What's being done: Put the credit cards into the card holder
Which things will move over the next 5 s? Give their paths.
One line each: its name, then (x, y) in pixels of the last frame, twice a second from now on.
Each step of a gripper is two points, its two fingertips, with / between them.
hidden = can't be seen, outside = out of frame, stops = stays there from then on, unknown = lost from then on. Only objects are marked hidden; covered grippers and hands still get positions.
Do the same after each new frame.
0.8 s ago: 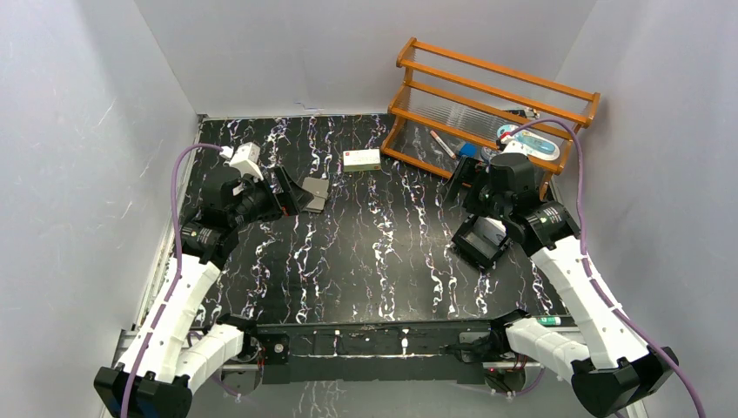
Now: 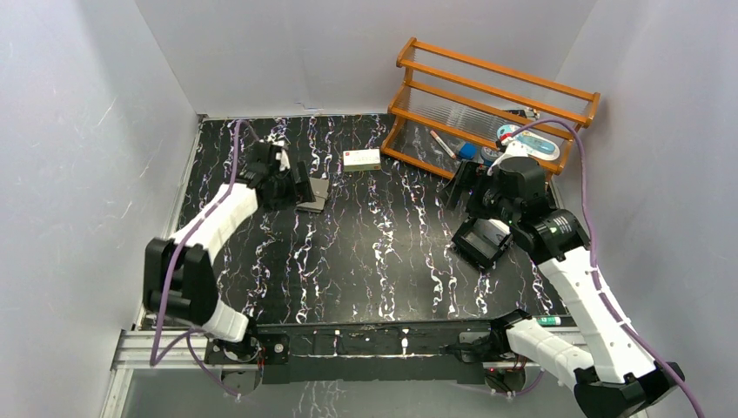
grey card holder wallet: (314, 194) (314, 194) (314, 194) (323, 205) (341, 245) (355, 257) (359, 260) stops
robot's left gripper: (285, 206)/(313, 199) (294, 203)/(310, 199) (298, 202)/(310, 200) (311, 211)/(313, 211) (329, 255)/(331, 254) (344, 262)/(345, 261) (349, 265)/(350, 264) (349, 267)/(351, 267) (348, 269)/(349, 269) (332, 273)/(349, 267) (331, 265)/(352, 258)
robot's right gripper: (439, 193)/(470, 200) (437, 194)/(467, 199) (437, 195)/(466, 200) (431, 204)/(456, 211) (407, 220)/(424, 226) (378, 248)/(388, 249) (361, 260)/(370, 260) (364, 262)/(373, 262) (373, 259)/(373, 259) (376, 252)/(376, 252) (366, 246)/(366, 246)

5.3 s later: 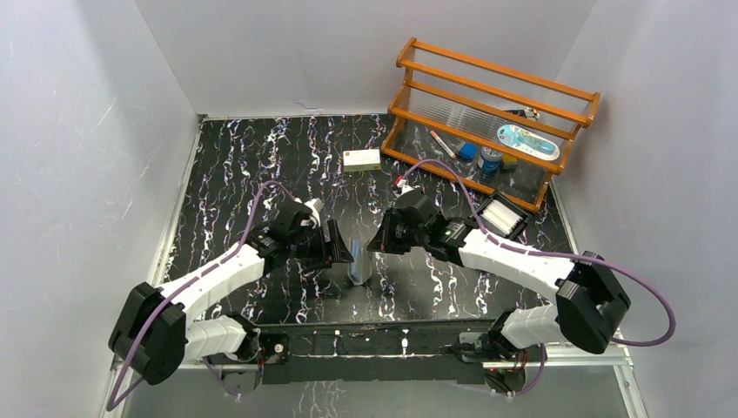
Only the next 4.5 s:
robot's left gripper: (331, 265)/(352, 259) (336, 269)/(357, 264) (342, 263)/(362, 257) (340, 265)/(359, 261) (344, 264)/(355, 262) (345, 266)/(352, 265) (353, 264)/(355, 263) (349, 264)/(351, 264) (343, 267)/(345, 267) (342, 264)/(344, 264)
robot's right gripper: (370, 246)/(370, 246) (383, 249)/(383, 249) (370, 250)/(370, 250) (367, 248)/(367, 248) (378, 249)/(378, 249) (388, 249)/(388, 249) (398, 255)/(402, 256) (374, 243)/(384, 246) (349, 245)/(360, 248) (342, 237)/(355, 240)

